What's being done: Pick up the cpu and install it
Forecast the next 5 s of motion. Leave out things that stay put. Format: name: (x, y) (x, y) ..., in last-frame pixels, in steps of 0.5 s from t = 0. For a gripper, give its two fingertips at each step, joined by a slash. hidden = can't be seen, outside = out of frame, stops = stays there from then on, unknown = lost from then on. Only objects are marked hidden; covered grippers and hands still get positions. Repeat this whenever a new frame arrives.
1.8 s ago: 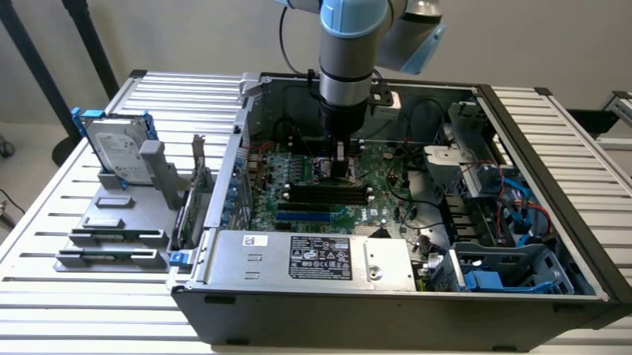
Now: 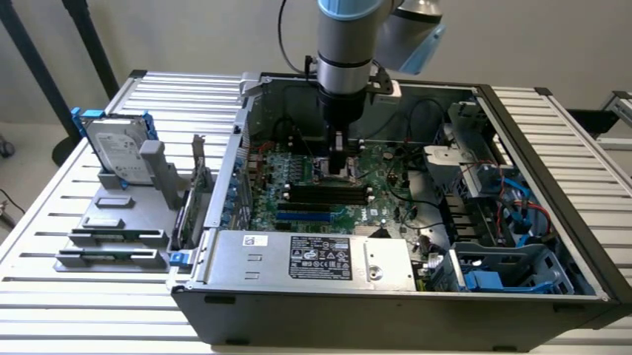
gripper: (335, 174)/(334, 154) (328, 172)/(328, 152) (319, 167)/(319, 156) (314, 161)/(314, 158) (314, 159)/(314, 159) (314, 159)/(314, 159) (314, 159)/(314, 159) (314, 159)/(314, 159) (319, 159)/(319, 158) (332, 158)/(332, 157) (344, 155)/(344, 155)

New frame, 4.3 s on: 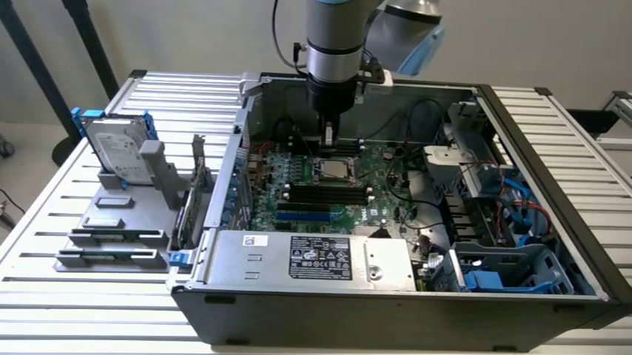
gripper: (327, 158)/(327, 158) (339, 156)/(339, 156) (352, 153)/(352, 152) (365, 149)/(365, 149) (378, 148)/(378, 147) (389, 148)/(388, 147) (389, 150)/(389, 150) (396, 152)/(396, 151) (395, 155)/(395, 155) (391, 159)/(391, 159) (387, 160)/(387, 159)

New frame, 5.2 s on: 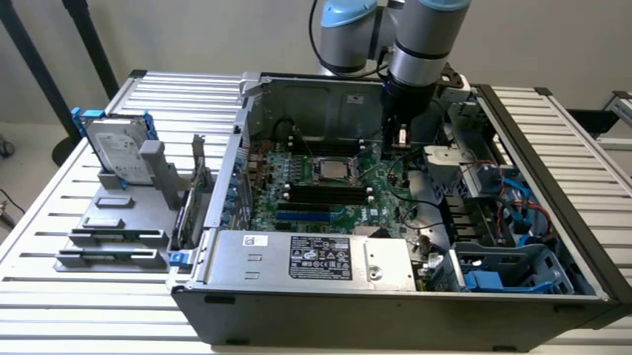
metal CPU socket retention plate: (368, 162) (368, 161) (367, 160) (364, 159) (359, 158) (354, 157) (344, 161) (335, 168) stops
gripper: (386, 159)/(386, 159) (383, 158)/(383, 158) (380, 158)/(380, 158) (377, 157)/(377, 157) (371, 157)/(371, 156) (365, 156)/(364, 156) (358, 155)/(358, 155) (351, 155)/(351, 155) (343, 155)/(343, 154) (333, 155)/(333, 155) (325, 156)/(325, 156)

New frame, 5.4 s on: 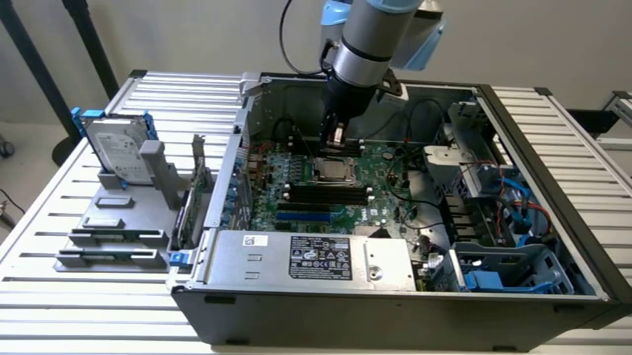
gripper: (322, 158)/(322, 158) (320, 161)/(320, 161) (319, 165)/(319, 164) (318, 166)/(318, 166) (317, 168)/(317, 167) (317, 168)/(317, 168) (317, 169)/(317, 169) (317, 167)/(317, 167) (313, 161)/(313, 160) (303, 157)/(303, 157) (293, 156)/(293, 155)

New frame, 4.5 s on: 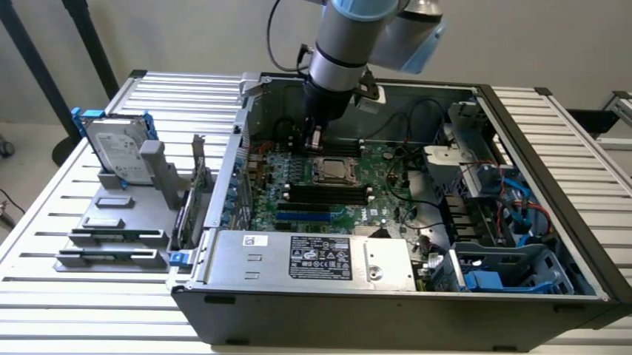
gripper: (303, 157)/(303, 157) (293, 156)/(293, 155) (287, 155)/(287, 155) (286, 154)/(286, 154) (287, 153)/(287, 153) (289, 152)/(289, 152) (290, 151)/(290, 150) (291, 147)/(291, 147) (291, 145)/(291, 145) stops

